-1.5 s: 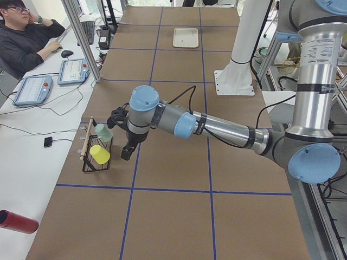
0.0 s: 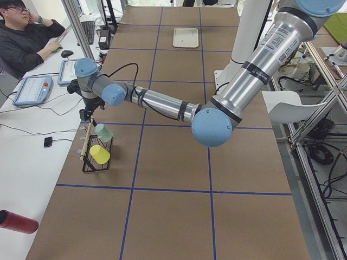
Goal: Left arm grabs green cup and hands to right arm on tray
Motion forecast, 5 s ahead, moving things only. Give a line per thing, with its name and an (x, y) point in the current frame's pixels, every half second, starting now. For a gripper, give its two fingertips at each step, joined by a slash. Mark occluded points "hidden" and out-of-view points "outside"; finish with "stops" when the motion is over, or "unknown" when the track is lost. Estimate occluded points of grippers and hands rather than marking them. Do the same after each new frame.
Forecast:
robot's left gripper: (90, 121)/(102, 110) (94, 126)/(106, 115) (94, 129)/(105, 118) (94, 131)/(105, 120) (96, 133)/(107, 122) (97, 134)/(107, 122) (97, 134)/(107, 123) (96, 135)/(106, 124) stops

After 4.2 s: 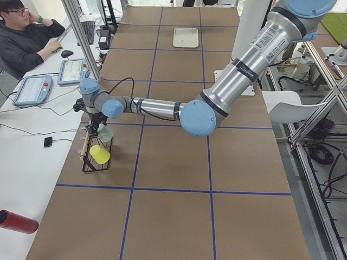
pale green cup: (104, 133) (104, 133) (104, 132) (104, 132) (101, 128) (100, 123) (101, 116) (105, 103) (113, 83) hidden hidden
robot's left gripper: (96, 135)/(105, 125) (97, 134)/(105, 125) (98, 134)/(105, 126) (98, 133)/(105, 125) (95, 130)/(102, 122) (94, 126)/(101, 117) (95, 120)/(102, 110) (98, 106)/(103, 95) (108, 84)/(111, 72) (122, 63)/(123, 51) (137, 49)/(137, 37)
robot's right gripper: (171, 3)/outside (171, 3)/outside (171, 3)/outside (171, 3)/outside (171, 3)/outside (171, 3)/outside (171, 3)/outside (171, 4)/outside (169, 1)/outside outside outside

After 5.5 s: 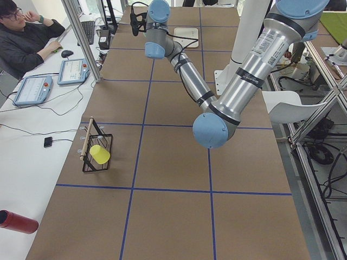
robot's left gripper: (151, 38)/(150, 26) (168, 29)/(165, 17) (173, 23)/(170, 11) (177, 19)/(174, 7) (179, 18)/(175, 6) (179, 19)/(175, 7) (181, 18)/(177, 7) (183, 17)/(179, 5) stops
robot's right gripper: outside outside outside outside/(171, 5) outside/(176, 11) outside/(179, 12) outside/(180, 12) outside/(180, 11) outside/(180, 9) stops

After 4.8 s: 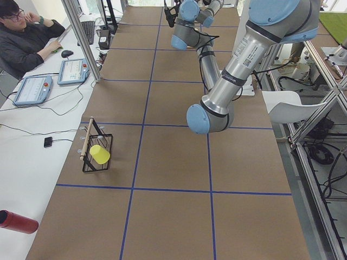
pale green cup: hidden hidden hidden hidden hidden hidden hidden (155, 10) (156, 5) (160, 3) (165, 5)
robot's left gripper: (184, 17)/(181, 5) (184, 17)/(181, 5) (185, 17)/(181, 3) (186, 17)/outside (184, 23)/(182, 5) (171, 40)/(171, 23) (157, 66)/(160, 52) (143, 100)/(150, 88) (141, 138)/(150, 125) (147, 181)/(153, 163) (163, 193)/(165, 173)
robot's right gripper: outside/(180, 8) (181, 0)/(180, 7) (181, 2)/(180, 6) (180, 4)/(180, 5) (177, 7)/(177, 7) (162, 11)/(162, 12) (154, 12)/(154, 13) (154, 7)/(154, 7) (156, 3)/(156, 3) (159, 2)/(159, 2) (165, 4)/(165, 4)

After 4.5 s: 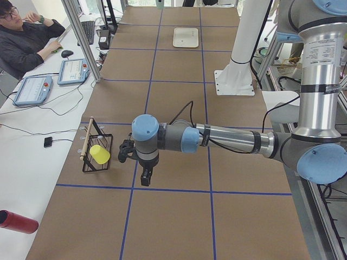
pale green cup: (160, 3) (165, 5) (172, 12) (178, 22) (181, 26) (184, 31) (186, 35) stops
robot's left gripper: (148, 182)/(153, 164) (163, 193)/(165, 173) (173, 193)/(174, 172) stops
robot's right gripper: (160, 2)/(160, 2) (165, 4)/(165, 4) (170, 10)/(170, 10) (178, 22)/(178, 22) (183, 30)/(183, 30) (186, 35)/(186, 35) (184, 36)/(184, 32) (179, 26)/(179, 21) (176, 15)/(175, 10) (179, 4)/outside (182, 3)/outside

